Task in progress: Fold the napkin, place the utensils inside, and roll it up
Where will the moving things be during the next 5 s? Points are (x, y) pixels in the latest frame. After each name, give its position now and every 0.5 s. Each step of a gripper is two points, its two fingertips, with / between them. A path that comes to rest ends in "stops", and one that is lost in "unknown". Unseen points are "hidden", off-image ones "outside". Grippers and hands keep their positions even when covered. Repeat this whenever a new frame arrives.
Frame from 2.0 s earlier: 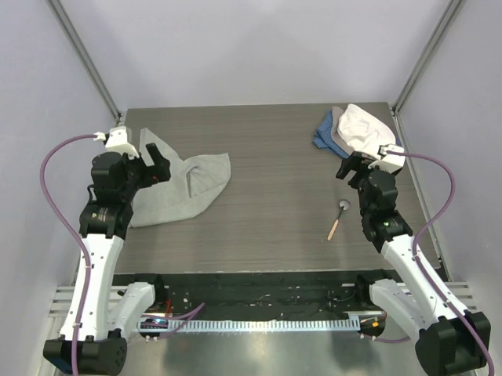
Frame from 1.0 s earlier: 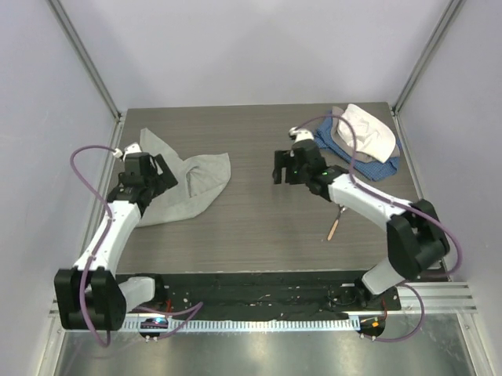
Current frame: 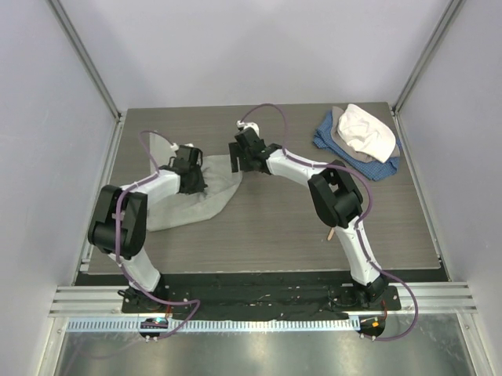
grey cloth napkin: (185, 189) (208, 193) (222, 196) (222, 196) (222, 196) (222, 196) (222, 196) (224, 190) (230, 164) (223, 136) (225, 152)
robot's left gripper: (202, 189)/(202, 189) (226, 198)/(241, 197) (197, 191)/(219, 187) (170, 221)/(191, 214) (169, 224)/(185, 218) (173, 227)/(185, 222) (179, 226)/(183, 225) (179, 216)/(179, 216) (157, 155)/(157, 154) (107, 98)/(107, 98) (135, 86)/(135, 86)
robot's right gripper: (235, 168)/(253, 165) (266, 169)/(285, 166) (275, 172)/(292, 170) (277, 177)/(293, 175) (275, 177)/(288, 175) (274, 176)/(286, 174) (274, 173)/(283, 172) (279, 170)/(279, 170) (302, 125)/(302, 125) (349, 78)/(349, 78) (311, 85)/(311, 85)

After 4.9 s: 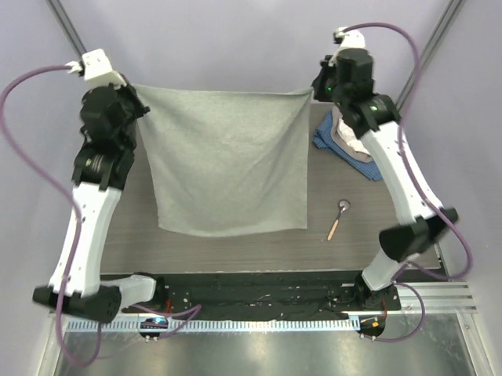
grey cloth napkin: (227, 160) (216, 112) (230, 110) (247, 179) (253, 205) (253, 206) (250, 203) (244, 187) (243, 181) stops
robot's left gripper: (131, 87)/(132, 87) (130, 52)/(130, 52) (147, 126)/(147, 126) (146, 211)/(168, 196) (151, 186)/(174, 172) (147, 168)/(173, 158) (142, 168)/(169, 160) (141, 169)/(168, 161) (134, 170)/(159, 158) (121, 175)/(146, 160) (122, 176)/(146, 161)
robot's right gripper: (317, 82)/(317, 82) (302, 56)/(302, 56) (319, 111)/(319, 111) (316, 210)/(333, 214) (298, 194)/(317, 196) (253, 203)/(272, 199) (245, 196)/(262, 192) (238, 175)/(256, 173) (236, 167)/(253, 164) (196, 201)/(211, 190) (185, 246)/(196, 232)

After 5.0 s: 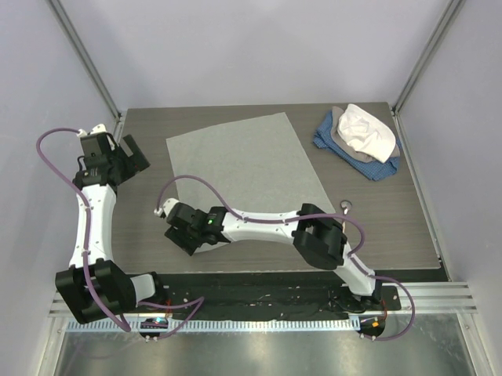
grey cloth napkin: (243, 180) (243, 180) (243, 180) (243, 180) (243, 180) (243, 180) (243, 180) (240, 185) (232, 196) (235, 194) (244, 186)
robot's right gripper: (186, 246)/(196, 232) (189, 248)/(197, 236) (189, 251)/(195, 242) (190, 252)/(195, 245) (192, 254)/(197, 246) (192, 257)/(198, 247) (193, 256)/(199, 248) (195, 256)/(196, 255) (175, 262)/(175, 262) (207, 210)/(207, 210) (239, 166)/(239, 166)

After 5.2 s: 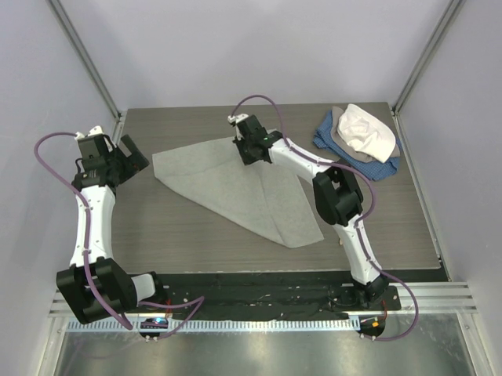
grey cloth napkin: (248, 183) (250, 179) (251, 176) (252, 174) stops
robot's left gripper: (123, 176)/(146, 160) (124, 176)/(147, 160) (125, 176)/(148, 160) (126, 176)/(148, 160) (127, 176)/(149, 161) (128, 176)/(150, 161) (128, 176)/(150, 160) (129, 175)/(150, 160) (129, 175)/(151, 160) (132, 176)/(153, 160) (134, 176)/(154, 160)
robot's right gripper: (245, 160)/(245, 160) (253, 149)/(253, 149) (261, 141)/(261, 141) (264, 136)/(264, 136) (267, 131)/(267, 131) (271, 131)/(271, 131) (271, 129)/(271, 129) (268, 130)/(274, 129) (261, 123)/(279, 118) (279, 138)/(299, 136) (300, 186)/(315, 186)

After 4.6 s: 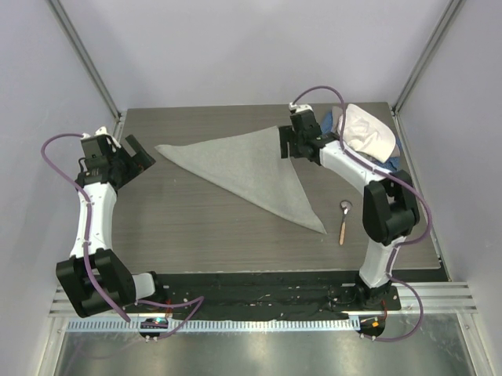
spoon with wooden handle: (344, 222) (344, 222) (344, 222) (344, 222) (344, 222) (344, 222) (344, 222) (343, 221) (339, 206) (303, 175) (258, 165)
robot's left gripper: (132, 175)/(153, 160) (134, 176)/(155, 160) (135, 176)/(156, 160) (136, 175)/(156, 159) (136, 175)/(156, 159) (136, 174)/(156, 158) (137, 174)/(157, 158) (138, 174)/(157, 158) (151, 163)/(171, 148) (149, 154)/(170, 140) (151, 161)/(171, 147)
robot's right gripper: (285, 152)/(306, 150) (303, 195)/(313, 196) (307, 214)/(311, 215) (312, 222)/(315, 222) (314, 228)/(318, 229) (330, 209)/(343, 213) (340, 217)/(354, 221) (343, 216)/(346, 217) (345, 210)/(345, 210) (305, 162)/(305, 162) (250, 159)/(250, 159)

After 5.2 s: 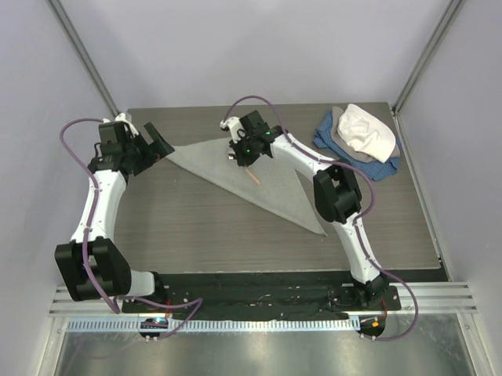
spoon with wooden handle: (244, 168) (235, 179) stops
robot's left gripper: (152, 163)/(173, 149) (153, 164)/(173, 149) (153, 164)/(173, 150) (153, 165)/(173, 151) (151, 166)/(170, 150) (153, 167)/(163, 151) (156, 158)/(163, 145) (158, 156)/(163, 147) (159, 154)/(162, 148) (161, 152)/(161, 151) (160, 153)/(160, 153)
robot's right gripper: (239, 164)/(239, 164) (230, 176)/(230, 176) (232, 180)/(232, 180) (230, 182)/(232, 179) (223, 175)/(228, 170) (249, 164)/(256, 159) (268, 173)/(276, 170) (267, 174)/(274, 171) (267, 174)/(274, 171) (266, 174)/(274, 171) (267, 178)/(275, 175)

